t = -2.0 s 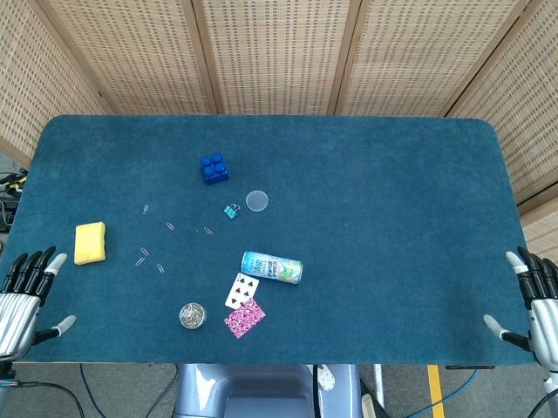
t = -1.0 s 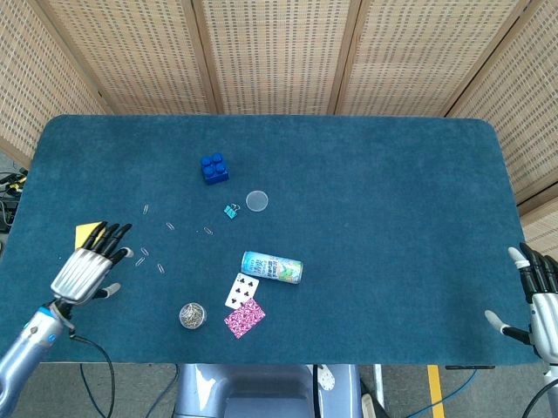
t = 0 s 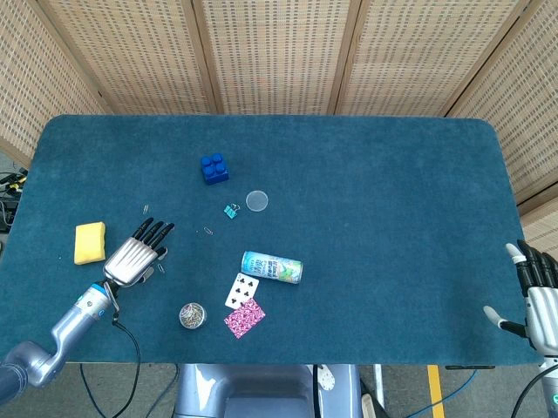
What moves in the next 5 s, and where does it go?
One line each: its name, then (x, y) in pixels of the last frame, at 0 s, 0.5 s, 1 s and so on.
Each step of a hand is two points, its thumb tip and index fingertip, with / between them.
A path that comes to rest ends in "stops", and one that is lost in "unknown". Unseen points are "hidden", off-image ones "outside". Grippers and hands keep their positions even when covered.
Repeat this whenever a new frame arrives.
small paper clip: (160, 268) (160, 268) (160, 268) (160, 269) (160, 269) hidden (185, 309) hidden (193, 315) stops
left robot hand: (153, 269)/(163, 257) (157, 271)/(164, 261) (161, 271)/(166, 264) (161, 272)/(164, 266) (160, 271)/(162, 266) (165, 273)/(168, 266) (176, 307)/(180, 301) (189, 317)/(193, 312) (188, 322)/(210, 297) (175, 305)/(198, 275) (136, 256)/(145, 242)

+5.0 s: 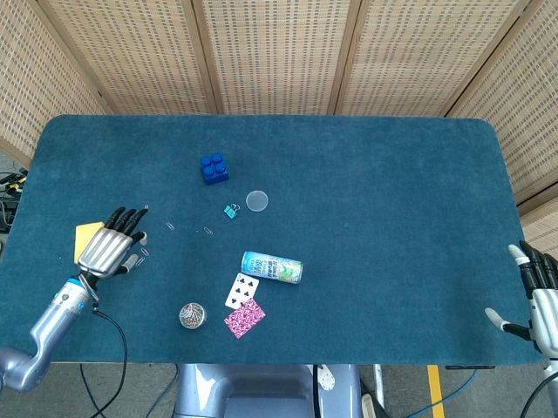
pink paper clip: (145, 252) (145, 252) (145, 252) (146, 252) (147, 252) hidden hidden hidden (192, 314) stops
left robot hand: (136, 256)/(145, 242) (134, 252)/(139, 241) (143, 253)/(148, 244) (145, 253)/(148, 248) (146, 253)/(148, 250) (158, 258)/(160, 254) (177, 306)/(181, 303) (182, 315)/(186, 312) (179, 325)/(193, 306) (170, 304)/(180, 287) (134, 259)/(141, 254)

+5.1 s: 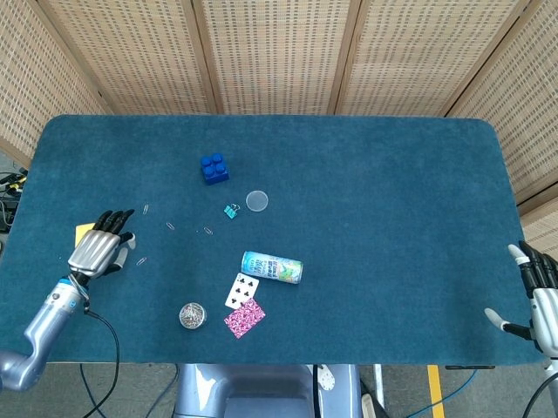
left robot hand: (126, 249)/(133, 247) (127, 250)/(134, 248) (135, 255)/(142, 254) (140, 260)/(146, 259) (136, 257)/(144, 255) (137, 269)/(139, 253) (138, 265)/(140, 255) (140, 266)/(142, 260) stops

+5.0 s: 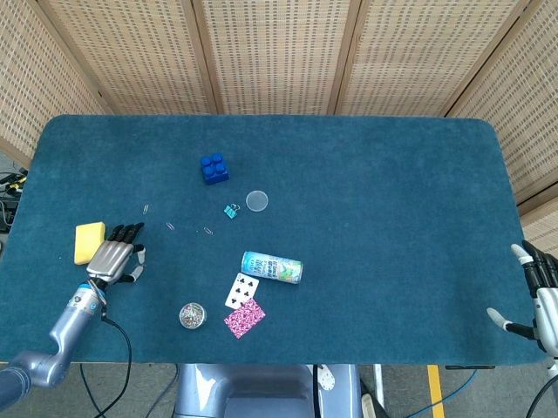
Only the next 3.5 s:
small paper clip: (141, 265) (140, 266) (146, 263) (173, 292) (184, 312) (190, 316) stops
left robot hand: (141, 266)/(142, 263) (141, 267)/(140, 264) (146, 265)/(146, 260) (171, 293)/(173, 290) (182, 315)/(185, 310) (185, 322)/(195, 306) (179, 316)/(195, 289) (117, 298)/(114, 243)

